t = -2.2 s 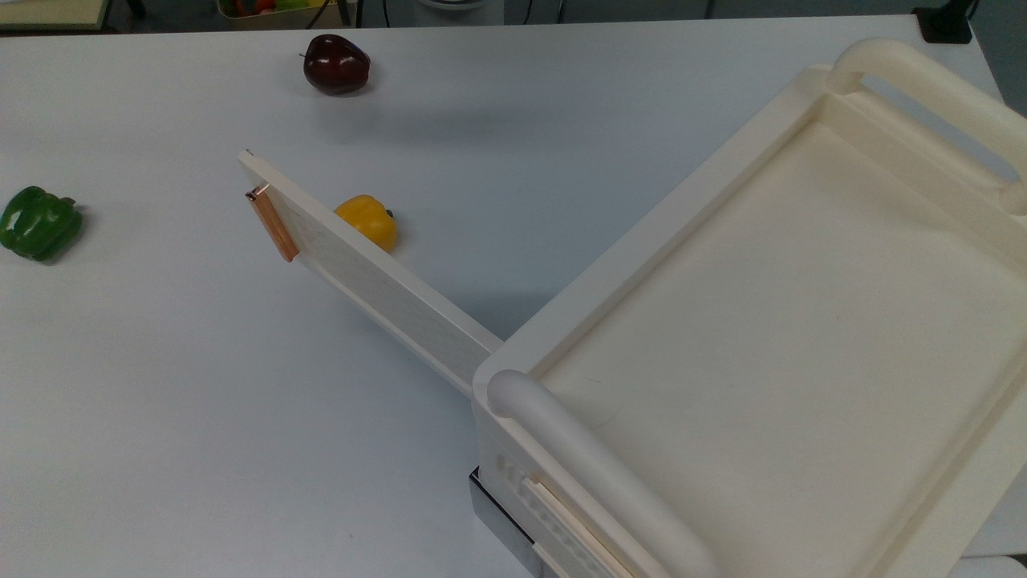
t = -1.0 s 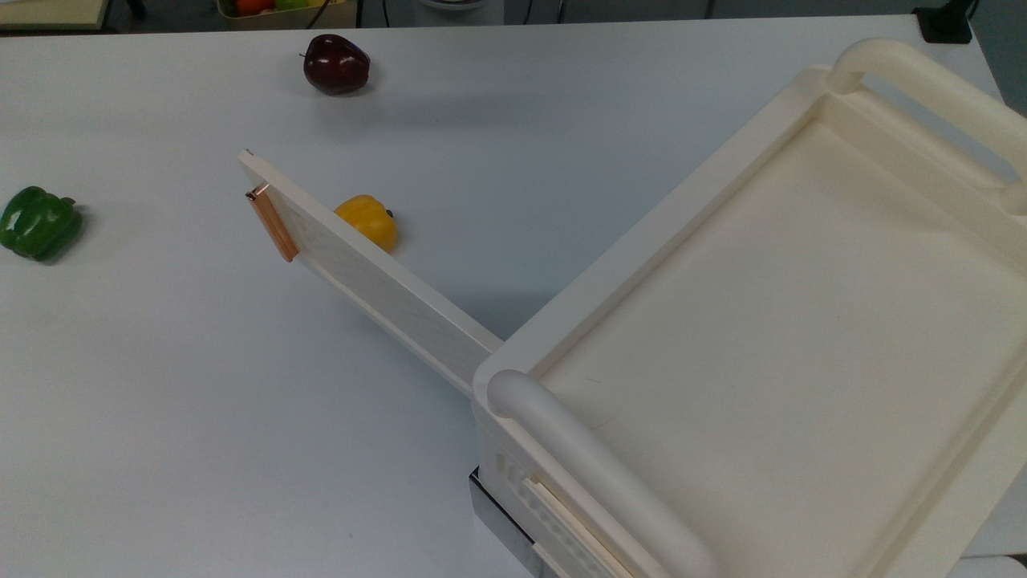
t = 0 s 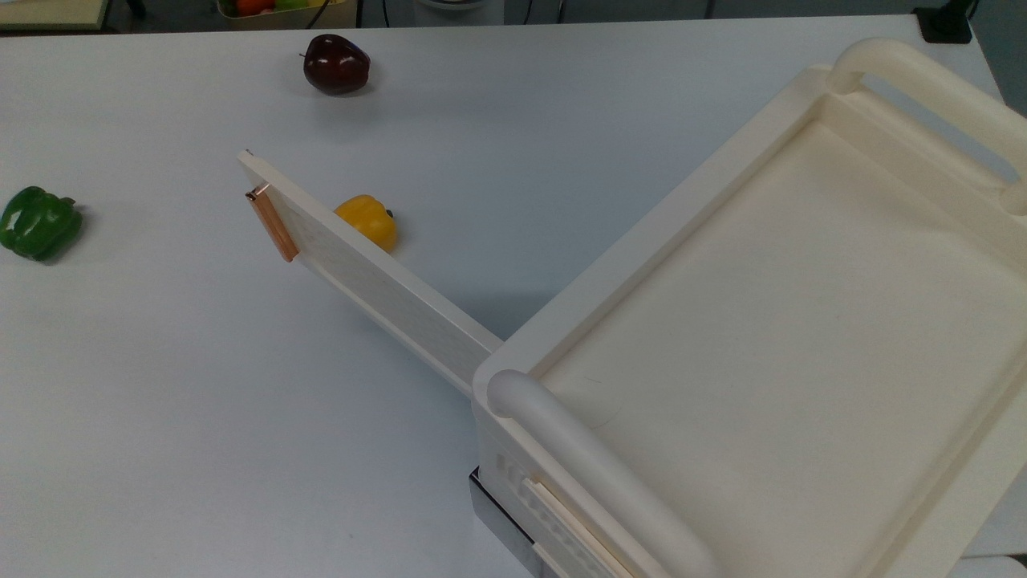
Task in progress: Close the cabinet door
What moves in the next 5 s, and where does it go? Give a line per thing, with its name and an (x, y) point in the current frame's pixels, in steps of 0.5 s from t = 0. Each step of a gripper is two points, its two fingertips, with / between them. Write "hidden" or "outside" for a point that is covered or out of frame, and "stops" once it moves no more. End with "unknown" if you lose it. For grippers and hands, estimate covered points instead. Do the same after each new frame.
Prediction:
white cabinet door with copper handle: (387, 294) (387, 294) (387, 294) (387, 294) (387, 294) (387, 294) (387, 294) (399, 284) (422, 267) (461, 247) (498, 238)
gripper: outside outside (259, 40)/(260, 40) (217, 95)/(218, 95) (160, 140)/(161, 140) (135, 183)/(135, 183) (174, 196)/(174, 196) (220, 204)/(220, 204) (313, 185)/(313, 185) (376, 120)/(376, 120) (461, 143)/(462, 143)

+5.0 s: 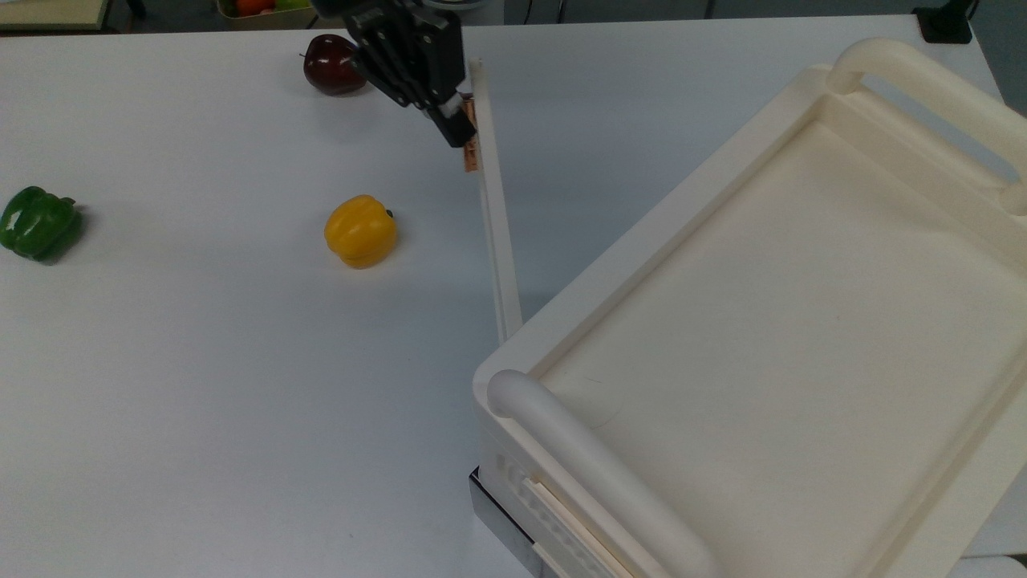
white cabinet door with copper handle: (499, 238) (529, 234) (570, 244) (621, 267) hidden hidden hidden hidden hidden hidden hidden
gripper: (463, 143)/(463, 143) (513, 194)/(514, 194) (554, 236)/(555, 236) (624, 264)/(624, 264) (651, 277)/(651, 277) (652, 278)/(653, 278) (592, 243)/(594, 243) (460, 130)/(462, 130) (349, 61)/(376, 65) (269, 32)/(355, 44) (260, 20)/(346, 30)

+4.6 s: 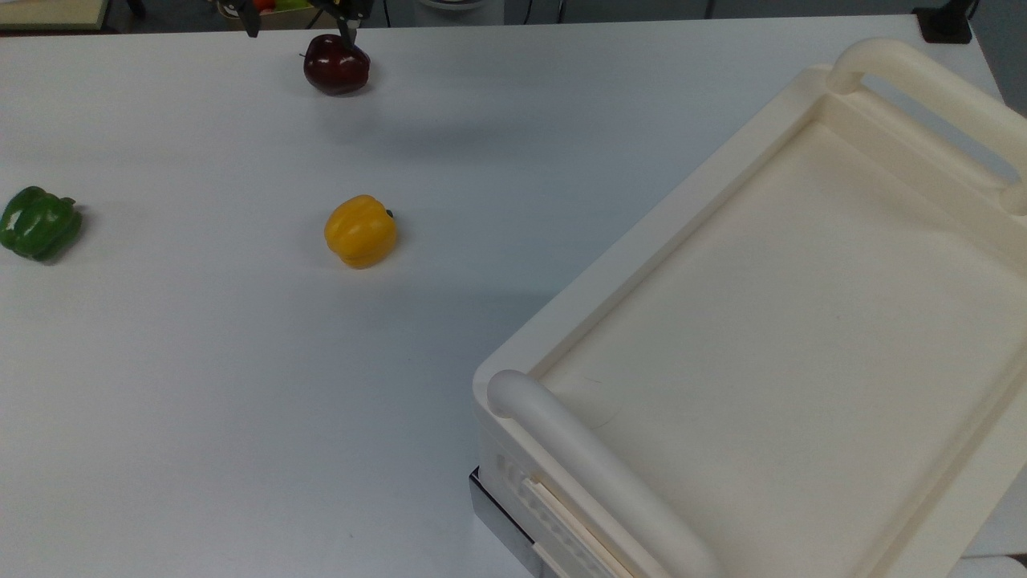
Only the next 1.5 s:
gripper: (265, 32)/(351, 43) (263, 13)/(349, 22) outside outside

